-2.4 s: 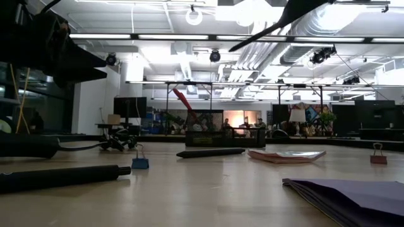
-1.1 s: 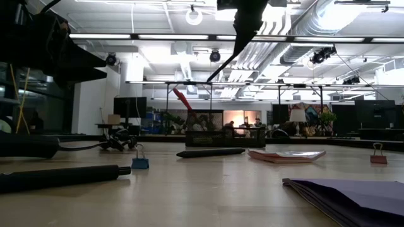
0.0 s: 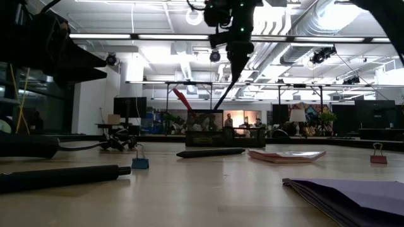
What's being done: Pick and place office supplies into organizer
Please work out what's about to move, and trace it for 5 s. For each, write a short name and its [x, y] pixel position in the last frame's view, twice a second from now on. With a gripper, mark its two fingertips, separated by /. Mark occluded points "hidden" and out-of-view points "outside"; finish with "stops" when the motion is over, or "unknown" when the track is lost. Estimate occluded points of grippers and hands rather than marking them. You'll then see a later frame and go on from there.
black pen: [225, 95] [218, 108] [215, 116] [215, 119] [215, 122] stops
robot's right gripper: [233, 83]/[233, 83] [225, 96]/[225, 96] [223, 103]/[222, 103] [218, 103]/[217, 102] [224, 100]/[223, 98] [219, 58]/[219, 59] [231, 17]/[232, 19] outside outside [356, 40]/[359, 45] [390, 85]/[384, 88]

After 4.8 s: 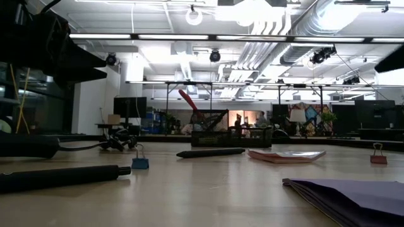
pink binder clip: [378, 156] [378, 156] [378, 156] [378, 156] [378, 156] [370, 146] [365, 140] hidden hidden hidden hidden
robot's right gripper: [381, 68]/[378, 71] [394, 104]/[385, 106] [398, 145]/[388, 142] [389, 164]/[382, 160] [377, 163]/[372, 160] [373, 161]/[373, 161] [352, 140]/[352, 139] [283, 118]/[283, 117] [215, 99]/[215, 99] [201, 104]/[201, 104] [213, 119]/[213, 119]

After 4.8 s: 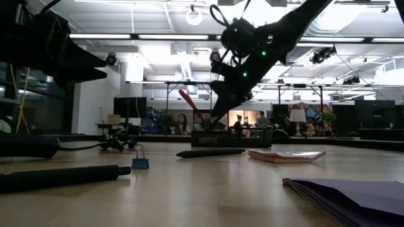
robot's right gripper: [211, 117]/[211, 117] [214, 120]/[214, 120] [214, 120]/[215, 120] [213, 120]/[214, 120] [208, 118]/[210, 119] [224, 135]/[226, 136] [261, 87]/[265, 89] [343, 15]/[342, 25] outside outside outside

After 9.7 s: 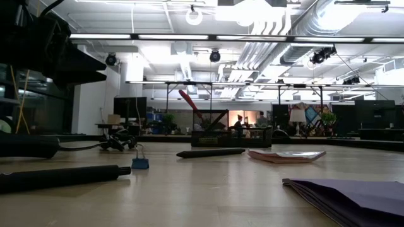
black pen: hidden hidden hidden hidden hidden hidden hidden hidden [396, 136] [385, 116] [366, 84]
robot's right gripper: outside outside outside outside outside outside outside outside outside [399, 130]/[400, 130] [343, 86]/[343, 85]

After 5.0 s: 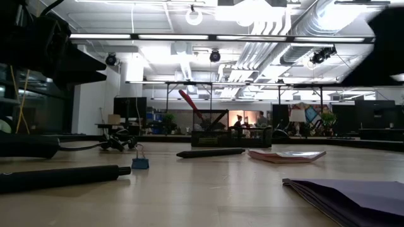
black pen: [366, 84] [317, 77] [268, 71] [244, 72] [236, 79] [226, 88] [220, 94] [214, 113] [213, 117] stops
robot's right gripper: [343, 86]/[343, 85] [301, 47]/[302, 47] [262, 62]/[262, 62] [240, 70]/[240, 69] [237, 81]/[237, 81] [227, 88]/[226, 88] [221, 93]/[220, 93] [220, 107]/[219, 107] [213, 112]/[213, 111] [217, 109]/[214, 106] [197, 67]/[196, 69]

